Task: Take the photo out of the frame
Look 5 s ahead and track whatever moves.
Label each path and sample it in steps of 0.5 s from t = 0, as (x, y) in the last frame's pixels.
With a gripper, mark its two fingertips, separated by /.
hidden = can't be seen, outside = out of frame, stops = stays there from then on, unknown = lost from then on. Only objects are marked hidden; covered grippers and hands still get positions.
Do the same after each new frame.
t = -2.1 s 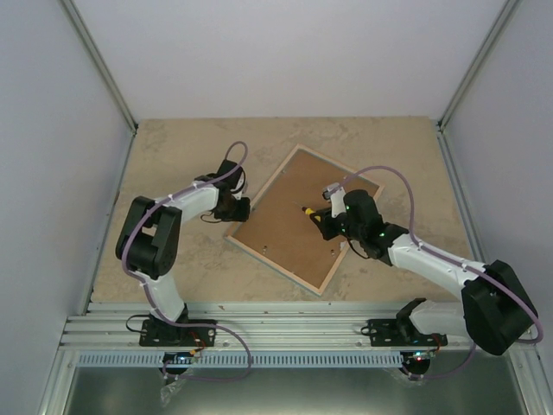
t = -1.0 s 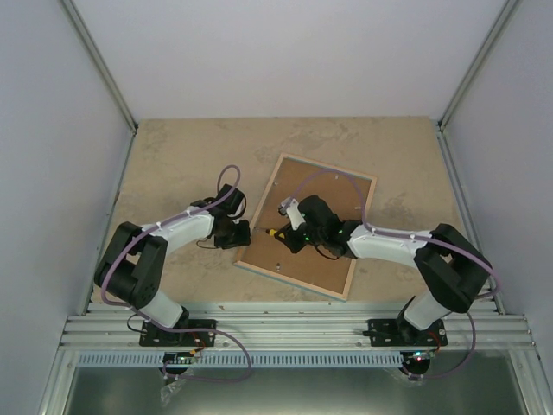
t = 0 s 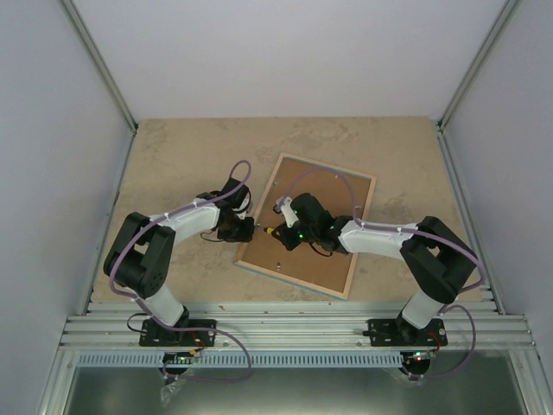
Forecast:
blue wooden picture frame: (309, 221) (309, 221) (309, 221) (309, 221) (308, 221) (306, 227) (305, 229) (305, 229) (305, 230) (302, 236) (302, 238)
brown backing board: (309, 221) (309, 221) (309, 221) (309, 221) (308, 221) (306, 227) (305, 229) (305, 229) (305, 230) (302, 236) (302, 238)
yellow screwdriver: (270, 232) (272, 231) (274, 231) (277, 231) (283, 224) (288, 219) (291, 213) (290, 212) (285, 206) (274, 203) (271, 205)
robot's left gripper: (245, 238)/(251, 238) (245, 238)/(251, 238) (246, 238)/(251, 238) (246, 238)/(251, 238) (246, 243)/(251, 243) (242, 260)/(251, 259) (243, 230)/(259, 229) (244, 218)/(257, 217) (253, 216)/(257, 216) (249, 223)/(253, 223) (248, 224)/(252, 224)
robot's right gripper: (273, 234)/(277, 231) (274, 231)/(278, 229) (276, 233)/(280, 230) (279, 234)/(283, 231) (286, 227)/(290, 224) (291, 224)/(296, 221) (294, 217)/(298, 214) (292, 215)/(297, 213) (287, 208)/(291, 206) (276, 207)/(280, 205) (273, 209)/(277, 206)

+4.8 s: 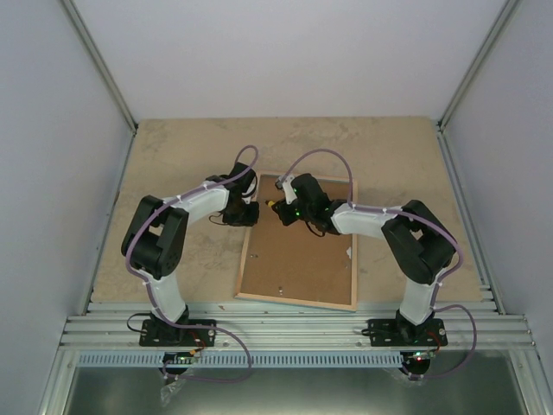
yellow screwdriver: (271, 204) (270, 207) (270, 209) (271, 212) (275, 212) (283, 209) (289, 195) (282, 186) (278, 184) (268, 187) (238, 187)
robot's left gripper: (248, 224)/(252, 224) (248, 224)/(252, 224) (248, 224)/(252, 224) (248, 224)/(252, 224) (248, 224)/(252, 224) (248, 224)/(253, 223) (242, 199)/(259, 195) (261, 183)/(276, 172) (278, 184)/(281, 179) (272, 184)/(274, 181) (218, 186)/(221, 183)
robot's right gripper: (273, 207)/(277, 205) (272, 210)/(276, 208) (272, 212)/(276, 210) (273, 216)/(277, 213) (279, 215)/(283, 213) (285, 218)/(289, 215) (292, 200)/(297, 197) (282, 189)/(287, 186) (279, 189)/(284, 187) (276, 193)/(289, 187) (298, 199)/(320, 192)

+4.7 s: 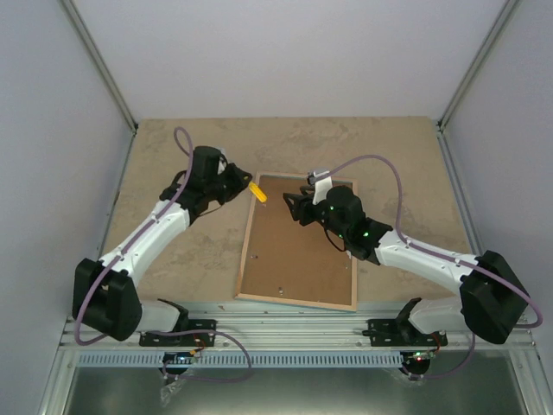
blue wooden picture frame: (302, 238) (302, 238) (302, 238) (302, 238) (302, 238) (302, 238) (302, 238) (300, 233) (304, 208) (304, 193) (304, 193)
brown backing board: (302, 238) (302, 238) (302, 238) (302, 238) (302, 238) (302, 238) (302, 238) (300, 233) (304, 208) (304, 193) (304, 193)
yellow screwdriver: (254, 188) (224, 187) (193, 187) (181, 185) (178, 187) hidden (178, 187) stops
robot's left gripper: (247, 180)/(250, 177) (195, 192)/(199, 190) (178, 186)/(181, 184) (173, 185)/(180, 181) (172, 197)/(186, 188) (209, 221)/(226, 214) (230, 245)/(248, 239) (243, 245)/(260, 237) (250, 213)/(267, 205) (246, 204)/(264, 199) (237, 221)/(256, 218)
robot's right gripper: (285, 195)/(301, 189) (308, 200)/(337, 193) (323, 202)/(352, 196) (324, 202)/(353, 197) (327, 206)/(356, 202) (335, 221)/(365, 222) (334, 241)/(363, 245) (328, 237)/(354, 242) (330, 208)/(357, 212) (330, 195)/(356, 198) (327, 210)/(354, 209)

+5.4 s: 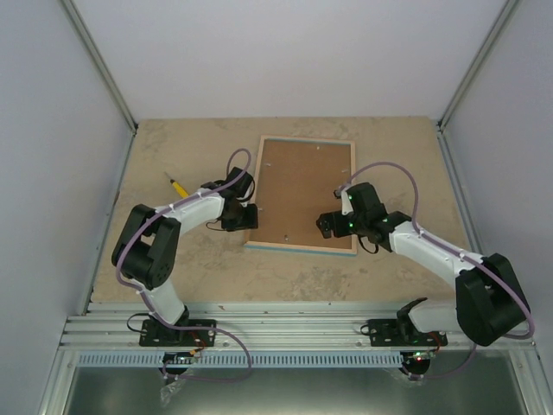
blue wooden picture frame: (304, 193) (304, 193) (302, 192) (302, 189) (302, 188) (301, 186) (295, 179) (288, 172) (288, 160) (294, 157) (307, 181)
hot-air balloon photo: hidden hidden hidden hidden hidden hidden hidden hidden hidden (290, 157) (305, 182)
brown backing board: (304, 193) (304, 193) (302, 192) (302, 189) (302, 188) (301, 186) (295, 179) (289, 172) hidden hidden hidden
robot's left gripper: (243, 226)/(257, 225) (248, 226)/(252, 226) (245, 223)/(249, 223) (243, 219)/(247, 218) (243, 218)/(247, 218) (246, 213)/(252, 213) (218, 187)/(235, 177) (212, 197)/(227, 180) (214, 199)/(230, 181) (215, 201)/(231, 182) (217, 215)/(233, 196)
robot's right gripper: (317, 223)/(344, 217) (306, 235)/(332, 223) (292, 255)/(314, 231) (290, 253)/(307, 227) (290, 236)/(298, 219) (296, 229)/(297, 224) (295, 216)/(298, 211) (288, 204)/(293, 198) (297, 183)/(305, 179) (322, 177)/(328, 176) (338, 208)/(342, 210)

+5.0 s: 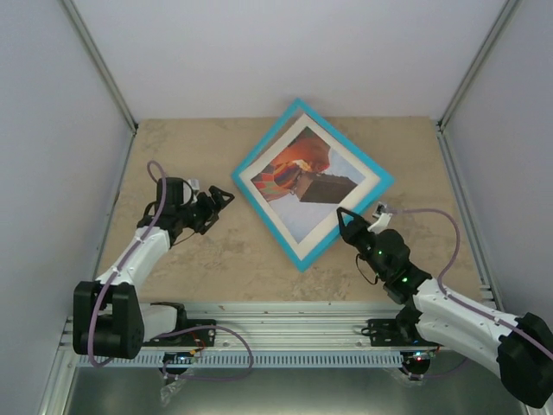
blue wooden picture frame: (307, 182) (305, 196) (300, 197) (295, 198) (292, 201) (289, 205) (289, 205) (289, 205) (283, 209) (275, 212) (266, 214)
hot-air balloon photo: (305, 182) (304, 197) (298, 197) (293, 198) (290, 202) (288, 206) (288, 206) (287, 206) (283, 209) (274, 213) (266, 216)
robot's left gripper: (218, 216)/(233, 196) (231, 233)/(244, 212) (244, 236)/(250, 216) (252, 226)/(253, 216) (253, 225)/(254, 220) (251, 234)/(254, 222) (242, 234)/(253, 215) (231, 236)/(248, 218) (227, 233)/(247, 219) (213, 238)/(235, 227) (203, 240)/(226, 229)
robot's right gripper: (339, 209)/(342, 211) (338, 224)/(339, 229) (330, 226)/(330, 231) (323, 227)/(324, 233) (321, 234)/(332, 254) (345, 225)/(364, 245) (339, 197)/(367, 202) (335, 196)/(352, 195) (333, 206)/(344, 206) (321, 224)/(330, 224) (314, 229)/(326, 228)

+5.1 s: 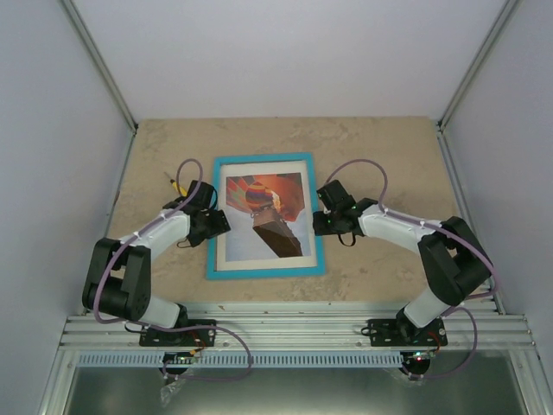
blue wooden picture frame: (264, 214) (265, 215) (266, 216) (264, 215) (273, 204) (309, 190) (343, 187) (359, 191) (375, 195) stops
robot's left gripper: (203, 237)/(225, 227) (204, 232)/(222, 226) (211, 231)/(217, 230) (208, 231)/(214, 229) (212, 222)/(218, 220) (260, 201)/(266, 199) (303, 200)/(309, 198) (331, 208)/(331, 208) (321, 207)/(331, 203) (257, 192)/(271, 184) (198, 225)/(213, 210)
robot's right gripper: (314, 226)/(327, 225) (310, 218)/(322, 216) (312, 216)/(318, 216) (310, 214)/(317, 213) (317, 205)/(323, 204) (364, 186)/(371, 185) (403, 196)/(410, 195) (419, 196)/(430, 195) (409, 185)/(433, 187) (333, 182)/(357, 179) (313, 199)/(336, 194)

